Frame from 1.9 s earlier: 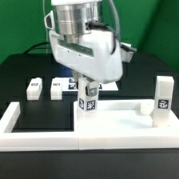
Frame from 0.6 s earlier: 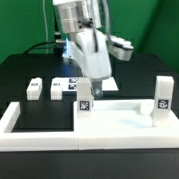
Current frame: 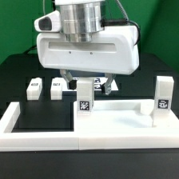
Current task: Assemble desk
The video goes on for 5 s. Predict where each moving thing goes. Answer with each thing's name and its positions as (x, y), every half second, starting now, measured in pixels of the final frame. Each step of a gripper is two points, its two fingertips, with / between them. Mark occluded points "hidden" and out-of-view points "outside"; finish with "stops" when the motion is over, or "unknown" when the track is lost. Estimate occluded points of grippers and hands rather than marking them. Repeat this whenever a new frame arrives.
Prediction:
gripper: (75, 89)/(103, 92) (82, 90)/(93, 93) (90, 89)/(93, 95) (94, 91)/(90, 97) (98, 86)/(91, 98) (109, 71)/(103, 82) (126, 70)/(125, 81) (126, 70)/(124, 82) (111, 86)/(111, 96) (117, 96)/(120, 104) (112, 101)/(115, 111)

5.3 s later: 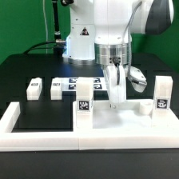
white desk top: (121, 118) (121, 118) (120, 118) (112, 114) (109, 112) (111, 110) (112, 109) (107, 107) (99, 106) (105, 109) (107, 110)
white desk leg: (84, 102) (83, 102) (83, 102) (91, 101) (102, 100) (132, 98) (141, 92) (142, 87) (138, 82) stops
white desk leg: (162, 100) (161, 101) (161, 101) (154, 91) (147, 85) (137, 78) (129, 76) hidden hidden (76, 80) (75, 81)
gripper: (113, 103)/(115, 109) (114, 105)/(114, 106) (114, 105)/(114, 106) (100, 102)/(101, 103) (89, 102)/(90, 102) (84, 105)/(86, 105) (82, 107)/(84, 107) (79, 108)/(81, 108) (86, 113)/(87, 112) (105, 120)/(105, 119) (107, 121)/(107, 120)

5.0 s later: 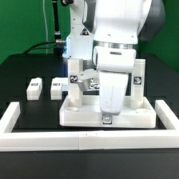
white desk top: (107, 110) (116, 114) (122, 117) (123, 119) stops
white desk leg: (138, 82) (144, 83) (149, 85) (150, 87) stops
white desk leg: (75, 81) (81, 84) (84, 86) (84, 88) stops
gripper: (107, 121)/(107, 120) (123, 128)/(123, 127) (124, 130)/(124, 128) (124, 133)/(122, 125) (124, 136)/(120, 123) (113, 117)/(112, 105) (87, 98)/(97, 88) (38, 98)/(62, 90) (23, 94)/(54, 92) (2, 82)/(29, 84) (5, 79)/(29, 82)

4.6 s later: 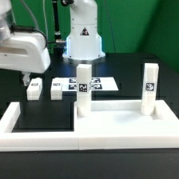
gripper: outside/(22, 83) (11, 78)/(34, 80) (23, 80)/(45, 82) (31, 82)/(53, 84) (34, 84)/(55, 86) (41, 81)/(62, 83) (42, 83)/(62, 86) (43, 85)/(64, 88) (42, 84)/(62, 86) (41, 83)/(61, 85) (43, 83)/(63, 86)

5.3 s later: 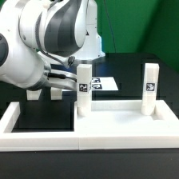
white desk leg: (56, 88) (56, 88) (56, 88) (56, 88) (57, 89) (58, 89) (58, 86) (60, 72) (61, 57) (72, 50) (87, 43)
gripper: (42, 83)/(63, 86) (41, 84)/(62, 86) (41, 84)/(62, 86) (43, 77)/(64, 78) (46, 84)/(66, 86) (46, 89)/(65, 91) (51, 89)/(60, 90) (51, 89)/(60, 90) (49, 67)/(59, 68) (73, 40)/(84, 42) (86, 37)/(97, 38)

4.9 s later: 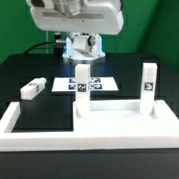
white desk leg: (83, 45) (103, 34) (121, 39) (130, 41) (138, 43) (147, 46) (152, 50) (165, 52) (177, 54) (177, 60) (177, 68)
gripper: (78, 43)/(89, 44) (96, 27)/(108, 27) (115, 30)/(127, 31) (125, 34)/(137, 34) (136, 30)/(149, 33) (142, 33)/(155, 37) (151, 36)/(165, 42) (159, 36)/(174, 41) outside outside (177, 53)/outside

